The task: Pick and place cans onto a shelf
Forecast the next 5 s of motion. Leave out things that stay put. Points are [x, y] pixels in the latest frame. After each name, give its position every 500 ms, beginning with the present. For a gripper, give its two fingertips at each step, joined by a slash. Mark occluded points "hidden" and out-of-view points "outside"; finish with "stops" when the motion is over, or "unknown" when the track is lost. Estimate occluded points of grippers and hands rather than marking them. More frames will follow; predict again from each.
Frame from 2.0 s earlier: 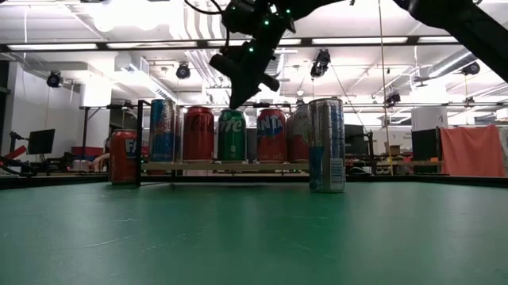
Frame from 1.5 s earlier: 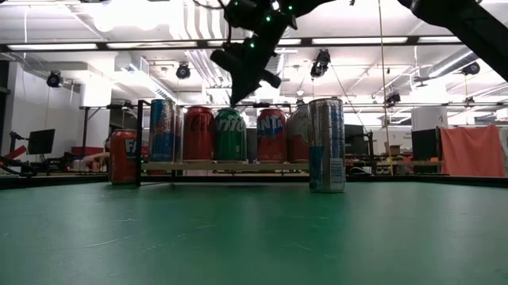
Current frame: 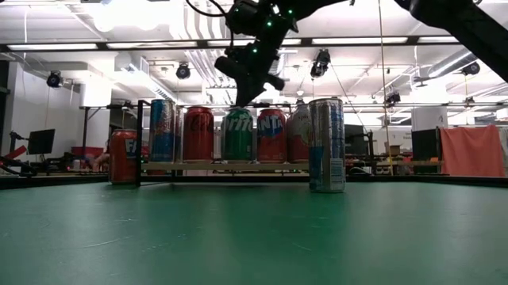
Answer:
robot's right gripper: [240, 110]/[240, 110] [230, 99]/[230, 99] [234, 113]/[235, 113] [242, 117]/[242, 117] [239, 109]/[240, 109] [233, 114]/[233, 114] [237, 117]/[237, 117] [244, 119]/[244, 119] [244, 113]/[245, 113] [228, 98]/[228, 98] [234, 109]/[234, 109]

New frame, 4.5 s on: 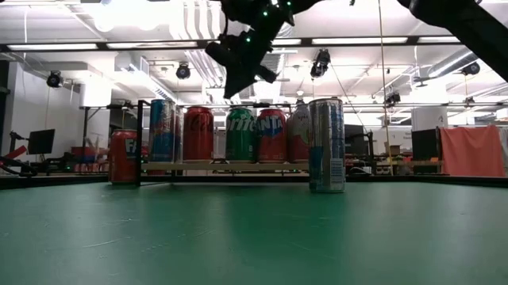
red Coca-Cola can: [198, 135] [198, 135] [198, 135] [198, 135] [198, 135] [198, 135] [198, 135] [198, 135] [202, 135] [207, 136] [211, 137]
robot's right gripper: [228, 98]/[228, 98] [234, 109]/[234, 109] [238, 111]/[238, 111] [238, 106]/[238, 106] [233, 99]/[233, 99] [206, 86]/[206, 86] [195, 97]/[195, 98] [196, 105]/[196, 106] [200, 109]/[200, 109] [207, 112]/[207, 112] [210, 115]/[210, 115]

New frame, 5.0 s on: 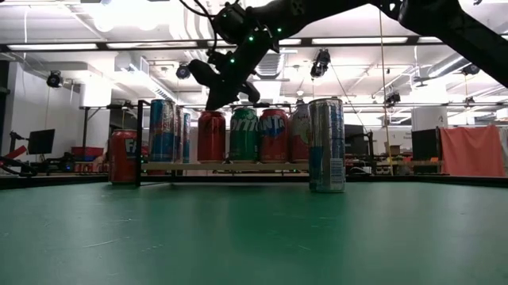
robot's right gripper: [210, 115]/[210, 115] [212, 116]/[212, 116] [209, 115]/[209, 115] [211, 116]/[211, 116] [211, 111]/[211, 111] [214, 109]/[214, 109] [215, 112]/[215, 112] [214, 113]/[214, 113] [215, 111]/[216, 111] [215, 106]/[215, 106] [216, 85]/[216, 85]

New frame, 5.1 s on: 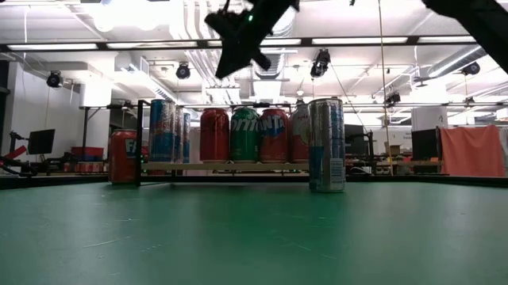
robot's left gripper: outside [161, 10]/outside [141, 18]/outside [100, 18]/outside [109, 17]/outside [131, 14]/[111, 2] [143, 17]/[131, 11] [144, 14]/[136, 10] [144, 13]/[137, 10] [144, 13]/[137, 11] [146, 20]/[139, 16]
robot's right gripper: [218, 77]/[218, 77] [229, 19]/[229, 20] [234, 9]/[234, 10] [261, 33]/[261, 33] [318, 61]/[318, 61] [323, 80]/[323, 80] [318, 74]/[329, 82] [315, 85]/[336, 94] [317, 105]/[338, 111] [317, 116]/[338, 119] [316, 114]/[330, 117]

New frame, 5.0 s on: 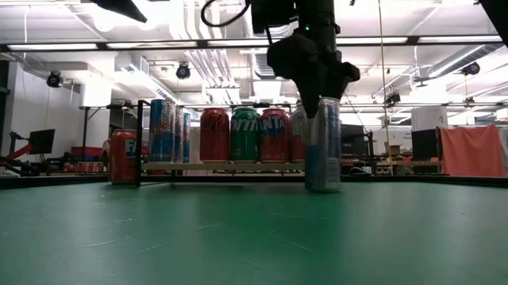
slim silver and blue Red Bull can: [323, 145] [241, 118] [194, 95] [191, 91] [190, 84] [189, 77] [183, 62] [176, 44] [170, 30] [170, 31] [177, 26]
robot's left gripper: [146, 20]/[139, 16] [162, 38]/[155, 30] [175, 63]/[171, 53] [183, 96]/[181, 93] [185, 102]/[186, 102] [185, 90]/[189, 90] [183, 54]/[193, 52] [169, 42]/[179, 36] [168, 45]/[178, 40] stops
robot's right gripper: [316, 114]/[330, 117] [242, 85]/[256, 97] [208, 61]/[219, 75] [206, 59]/[214, 71] [206, 59]/[213, 69] [203, 48]/[215, 65] outside/[225, 4] outside/[205, 13] outside/[188, 17] outside/[182, 11] outside/[183, 13]

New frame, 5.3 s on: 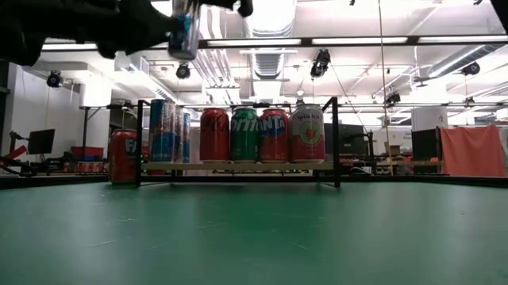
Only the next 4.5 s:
slim silver and blue Red Bull can: [186, 20] [224, 12] [207, 36] [190, 59] [175, 93] [180, 114] [183, 114] stops
robot's left gripper: [167, 37]/[181, 26] [176, 6]/outside outside outside outside outside outside stops
robot's right gripper: outside/[194, 0] outside [229, 7]/[238, 18] [183, 25]/[193, 35] [172, 59]/[182, 67] [174, 82]/[187, 88] [177, 82]/[192, 87] [178, 87]/[193, 91] stops

